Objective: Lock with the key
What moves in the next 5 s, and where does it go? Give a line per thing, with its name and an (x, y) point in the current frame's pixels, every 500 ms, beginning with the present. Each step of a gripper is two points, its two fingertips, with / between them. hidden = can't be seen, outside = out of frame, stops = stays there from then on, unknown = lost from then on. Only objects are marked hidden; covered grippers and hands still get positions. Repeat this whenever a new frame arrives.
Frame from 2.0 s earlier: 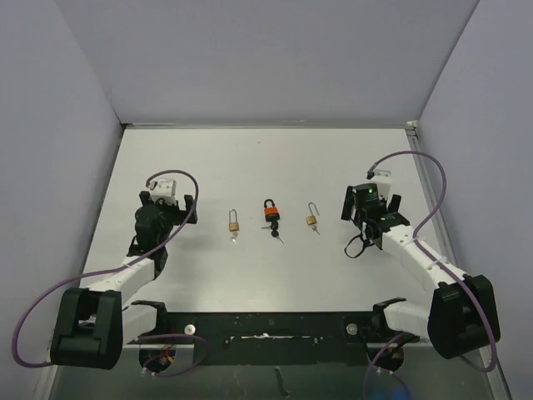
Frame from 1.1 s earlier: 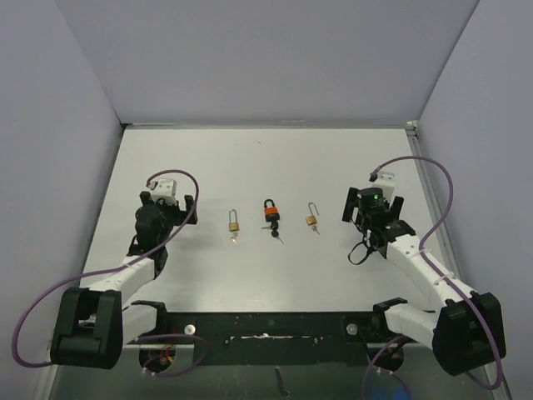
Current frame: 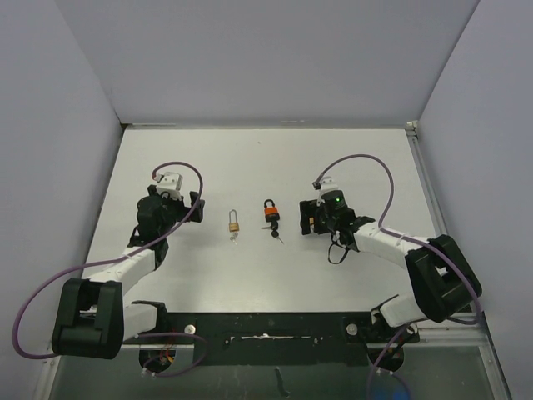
brass padlock: (312, 215) hidden hidden hidden hidden hidden hidden hidden (292, 205) (289, 209) (285, 213)
robot's left gripper: (176, 196)/(203, 200) (176, 196)/(204, 201) (178, 196)/(205, 202) (178, 197)/(205, 202) (178, 197)/(205, 202) (178, 197)/(205, 202) (176, 197)/(203, 201) (189, 180)/(215, 187) (235, 176)/(251, 193) (260, 187)/(263, 212) (273, 202)/(271, 220)
robot's right gripper: (301, 224)/(325, 219) (298, 226)/(316, 221) (301, 224)/(320, 218) (301, 223)/(319, 218) (303, 220)/(318, 217) (303, 217)/(314, 215) (303, 216)/(312, 214) (293, 204)/(301, 200) (294, 210)/(300, 203) (291, 220)/(293, 212) (288, 223)/(289, 214)

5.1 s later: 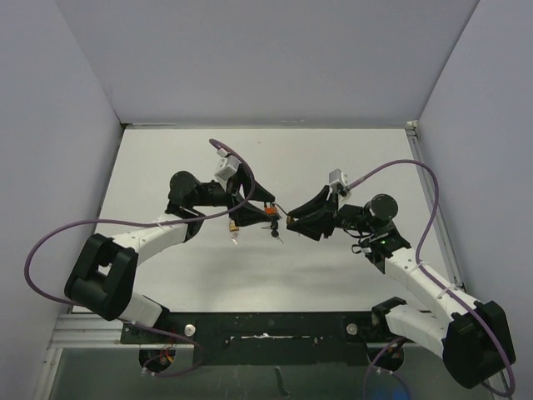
small silver keys: (297, 232) (296, 232) (294, 230) (293, 227) hidden (292, 222) (287, 222) (285, 223) stops
robot's left gripper: (275, 199)/(273, 217) (277, 202)/(275, 211) (277, 208)/(277, 209) (278, 204)/(278, 206) (277, 202)/(277, 204) (282, 203)/(283, 205) stops
robot's right gripper: (287, 225)/(288, 215) (286, 225)/(287, 215) (285, 224)/(287, 214) (282, 225)/(287, 206) (287, 218)/(296, 194) (288, 216)/(295, 199) (282, 216)/(286, 204) (277, 217)/(278, 212) (277, 219)/(279, 213) stops

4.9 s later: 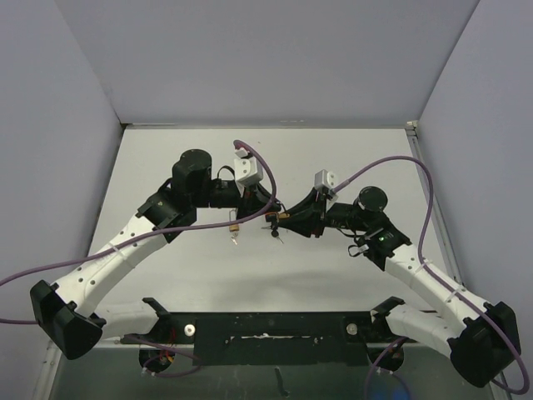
brass padlock: (282, 212) (280, 210) (284, 205) (287, 203) (288, 200) (287, 209) (286, 207) (287, 202) (291, 202) (284, 185) (280, 169)
small silver keys: (286, 227) (282, 224) (288, 220) (291, 218) hidden (290, 221) (287, 219) (288, 215) (290, 216) (291, 213) (302, 205)
robot's left gripper: (281, 205)/(281, 207) (283, 205)/(283, 207) (286, 200)/(286, 202) (290, 198)/(290, 200) (291, 196)/(291, 198) (290, 200)/(290, 202) (288, 193)/(288, 195) (289, 192)/(290, 194) (293, 193)/(294, 195) (288, 182)/(288, 184) (271, 150)/(272, 152)
robot's right gripper: (277, 223)/(278, 217) (275, 220)/(275, 214) (279, 213)/(280, 207) (282, 209)/(283, 203) (283, 206)/(284, 200) (281, 209)/(287, 189) (293, 215)/(306, 191) (294, 221)/(304, 206) (289, 216)/(292, 211) (287, 211)/(289, 209) (293, 217)/(295, 215)

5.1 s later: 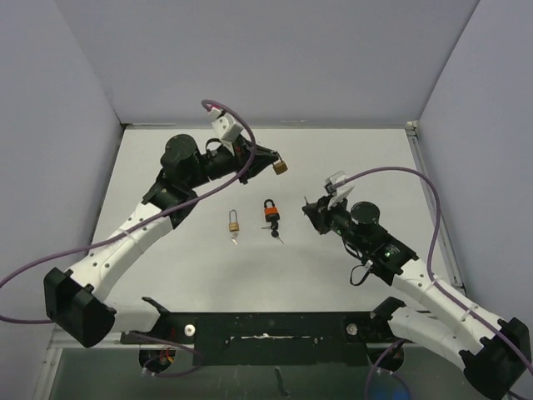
brass padlock: (280, 165) (293, 209) (307, 205) (314, 213) (314, 213) (313, 212) (312, 211) (312, 211) (312, 211) hidden hidden
small silver keys: (306, 203) hidden hidden (335, 216) (330, 217) (328, 216) (325, 214) (324, 212) (324, 212) hidden hidden
robot's left gripper: (276, 154)/(278, 156) (294, 199)/(295, 200) (312, 192)/(313, 192) (315, 202)/(316, 203) (314, 202)/(318, 204) (308, 195)/(319, 199) (301, 191)/(315, 196) (277, 176)/(296, 185) (227, 182)/(250, 184) (214, 188)/(236, 188) (202, 197)/(224, 193)
robot's right gripper: (304, 207)/(306, 206) (355, 188)/(358, 189) (342, 203)/(345, 204) (335, 212)/(338, 212) (330, 213)/(333, 213) (326, 213)/(331, 213) (322, 208)/(330, 208) (318, 180)/(344, 182) (295, 190)/(321, 186) (264, 208)/(289, 195) (262, 219)/(285, 206)

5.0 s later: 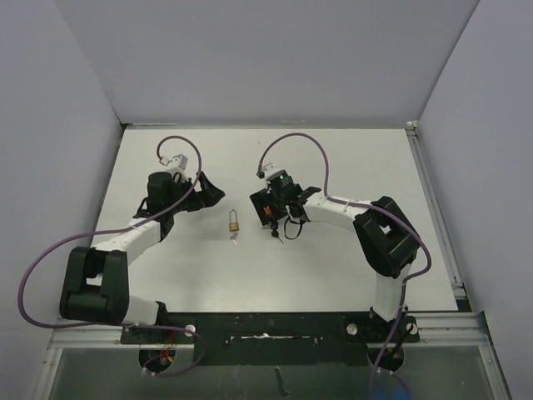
orange and black padlock: (271, 211) (271, 211) hidden hidden hidden (301, 186) (301, 188) (296, 197) (288, 209) (284, 215) (282, 220)
black-headed keys: (274, 231) (274, 231) (274, 231) (276, 228) (282, 218) hidden hidden hidden (295, 233) (294, 236) (292, 239)
robot's left gripper: (202, 197)/(224, 193) (197, 191)/(223, 189) (197, 191)/(222, 189) (198, 191)/(223, 190) (207, 188)/(229, 190) (221, 178)/(242, 186) (235, 180)/(247, 189) (248, 186)/(250, 188) (260, 197)/(260, 203) (267, 201)/(268, 208) (265, 195)/(267, 202)
robot's right gripper: (261, 218)/(285, 205) (264, 222)/(284, 211) (265, 219)/(276, 213) (265, 218)/(277, 211) (273, 200)/(286, 192) (294, 198)/(306, 190) (294, 198)/(306, 188) (291, 207)/(302, 195) (283, 223)/(289, 208) (280, 226)/(284, 209) (280, 235)/(282, 217)

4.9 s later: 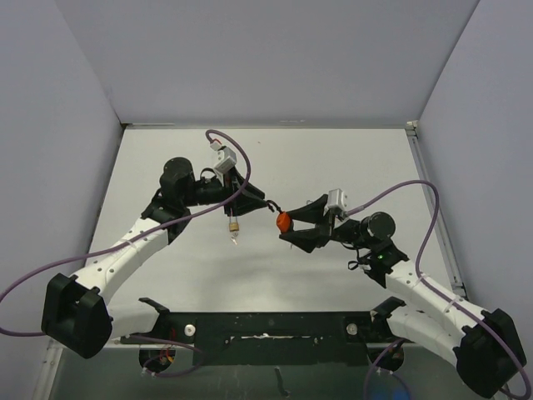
orange and black padlock: (282, 219) (282, 223) (284, 226) (285, 227) (285, 227) (283, 225) (280, 223) (280, 223) (280, 223) (281, 219) (274, 210)
black-headed keys: (292, 239) (293, 240) (296, 244) (295, 245) (294, 244) (293, 243) hidden hidden hidden hidden (284, 227)
robot's left gripper: (265, 196)/(267, 202) (268, 198)/(268, 207) (267, 200)/(267, 209) (262, 196)/(263, 205) (266, 203)/(265, 214) (269, 210)/(268, 220) (270, 209)/(269, 215) (270, 210)/(270, 215) (271, 212)/(271, 214) (271, 206)/(272, 208) (267, 201)/(268, 203)
robot's right gripper: (280, 233)/(283, 216) (279, 236)/(281, 219) (282, 240)/(285, 222) (283, 241)/(287, 223) (282, 240)/(286, 222) (280, 238)/(283, 219) (278, 238)/(281, 219) (277, 238)/(281, 220) (277, 239)/(280, 221) (277, 234)/(281, 215) (275, 233)/(284, 201)

